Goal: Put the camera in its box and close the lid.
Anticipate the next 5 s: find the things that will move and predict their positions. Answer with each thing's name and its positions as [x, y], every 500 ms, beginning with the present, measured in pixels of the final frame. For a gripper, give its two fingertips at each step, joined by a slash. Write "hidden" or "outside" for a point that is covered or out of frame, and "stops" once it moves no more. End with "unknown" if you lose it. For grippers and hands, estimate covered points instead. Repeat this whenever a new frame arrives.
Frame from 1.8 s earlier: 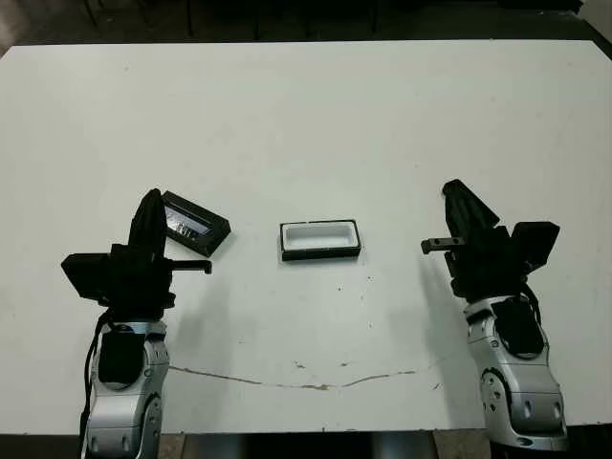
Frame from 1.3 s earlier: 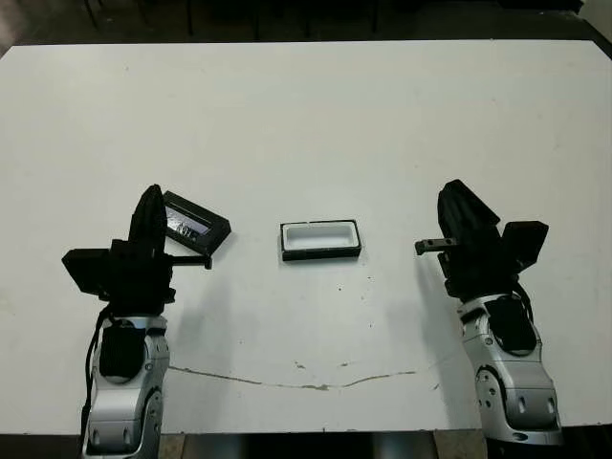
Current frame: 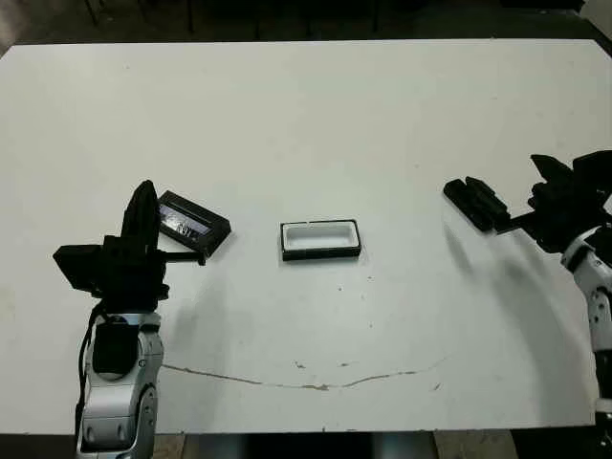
slim black camera: [471, 205] [471, 205] [471, 205] [475, 204] [472, 196] [445, 183] [411, 170] [378, 157] [350, 177] [330, 203] [330, 216]
left gripper: [145, 181]/[150, 181] [145, 182]/[150, 181] [147, 184]/[152, 184] [147, 185]/[151, 185] [146, 186]/[151, 185] [148, 186]/[153, 185] [150, 186]/[155, 185] [152, 186]/[156, 185] [155, 186]/[160, 185] [158, 187]/[163, 186] [160, 191]/[165, 190]
right gripper: [467, 177]/[531, 155] [456, 191]/[517, 169] [443, 216]/[501, 184] [463, 216]/[499, 207] [472, 210]/[496, 204] [450, 201]/[470, 189] [423, 190]/[438, 172] [396, 179]/[406, 155] [373, 194]/[376, 168] [355, 213]/[351, 187] [353, 224]/[348, 199]

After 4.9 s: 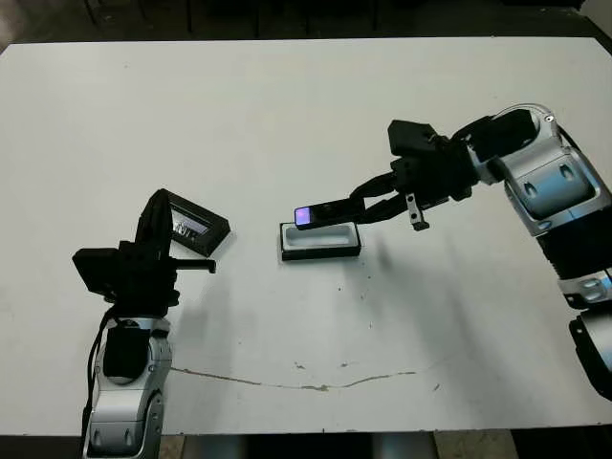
slim black camera: [330, 213] [328, 226] [322, 234] stops
left gripper: [160, 190]/[164, 189] [160, 192]/[165, 191] [160, 195]/[165, 194] [160, 197]/[165, 196] [160, 197]/[165, 196] [159, 196]/[164, 195] [158, 195]/[164, 194] [170, 147]/[176, 148] [189, 68]/[197, 74] [219, 133]/[222, 139] [206, 177]/[207, 182]
right gripper: [354, 222]/[349, 197] [351, 234]/[346, 209] [347, 242]/[342, 217] [342, 244]/[337, 220] [342, 248]/[331, 216] [348, 227]/[356, 192] [354, 199]/[388, 164] [372, 182]/[403, 157] [399, 172]/[407, 166] stops

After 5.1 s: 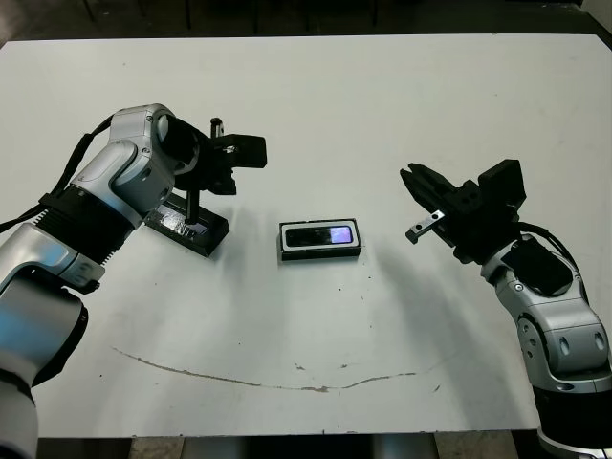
black box lid: [186, 224] [181, 227] [169, 236] [157, 244] [143, 243] stops
left gripper: [204, 184]/[205, 189] [195, 220]/[196, 226] [183, 230]/[183, 236] [169, 239]/[169, 245] [152, 233]/[152, 239] [161, 215]/[164, 218] [169, 196]/[176, 198] [136, 213]/[173, 208] [117, 227]/[171, 213] [118, 234]/[171, 214] [116, 237]/[171, 214]
right gripper: [401, 170]/[408, 164] [397, 174]/[405, 168] [398, 177]/[406, 171] [399, 180]/[408, 174] [401, 181]/[410, 175] [398, 182]/[407, 177] [396, 184]/[404, 178] [391, 187]/[399, 181] [387, 190]/[395, 185] [385, 195]/[392, 189] [386, 197]/[393, 191]

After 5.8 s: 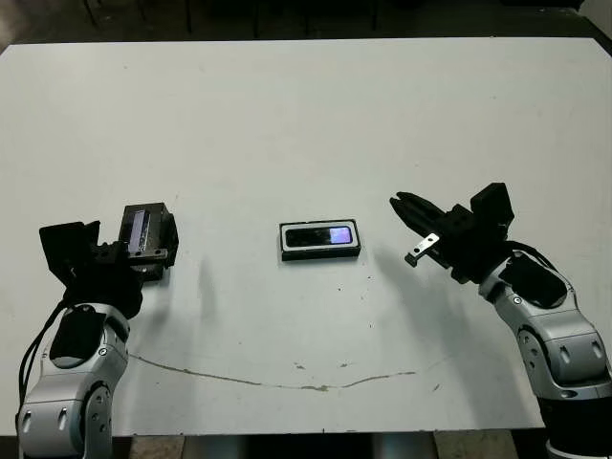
black box lid: [143, 242] [143, 242] [142, 242] [141, 242] [140, 241] [138, 241] [150, 166] [207, 130] [286, 156] [324, 190] [326, 220]
left gripper: [112, 239]/[172, 214] [103, 228]/[174, 222] [104, 241]/[172, 232] [109, 246]/[176, 240] [110, 248]/[169, 241] [111, 249]/[162, 242] [120, 167]/[171, 183] [183, 115]/[216, 156] [267, 131]/[285, 182] [310, 163]/[317, 214] [314, 196]/[314, 243]
right gripper: [390, 199]/[397, 193] [391, 199]/[399, 193] [392, 203]/[399, 197] [391, 202]/[398, 196] [392, 202]/[399, 196] [392, 202]/[400, 196] [395, 202]/[402, 196] [414, 194]/[421, 188] [441, 186]/[448, 182] stops

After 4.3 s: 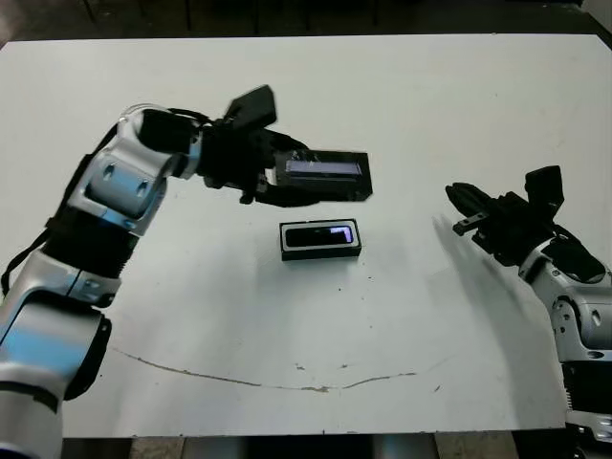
black box lid: [323, 176] [326, 217] [325, 227] [323, 233] [321, 233] [316, 229] [308, 226] [313, 230] [326, 229] [331, 235] [326, 237]
left gripper: [308, 148]/[318, 201] [316, 193]/[315, 239] [312, 203]/[312, 250] [308, 208]/[312, 257] [305, 209]/[310, 258] [294, 209]/[304, 257] [284, 210]/[296, 257] [290, 215]/[306, 260] [302, 213]/[319, 258] [312, 215]/[323, 261] [326, 215]/[331, 264]

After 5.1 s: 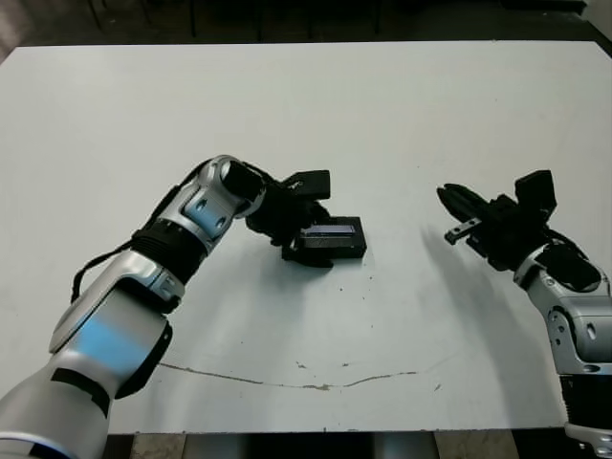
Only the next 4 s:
left gripper: [329, 215]/[333, 265] [323, 208]/[326, 265] [238, 214]/[244, 274] [226, 151]/[263, 189] [261, 138]/[303, 152] [328, 204]/[336, 207] [312, 221]/[318, 224] [272, 183]/[277, 185] [170, 129]/[176, 128]
right gripper: [437, 189]/[445, 185] [437, 188]/[446, 184] [438, 184]/[446, 178] [435, 180]/[443, 175] [438, 176]/[447, 172] [460, 161]/[469, 159] [464, 155]/[473, 153] [446, 161]/[455, 159] [452, 152]/[463, 150]

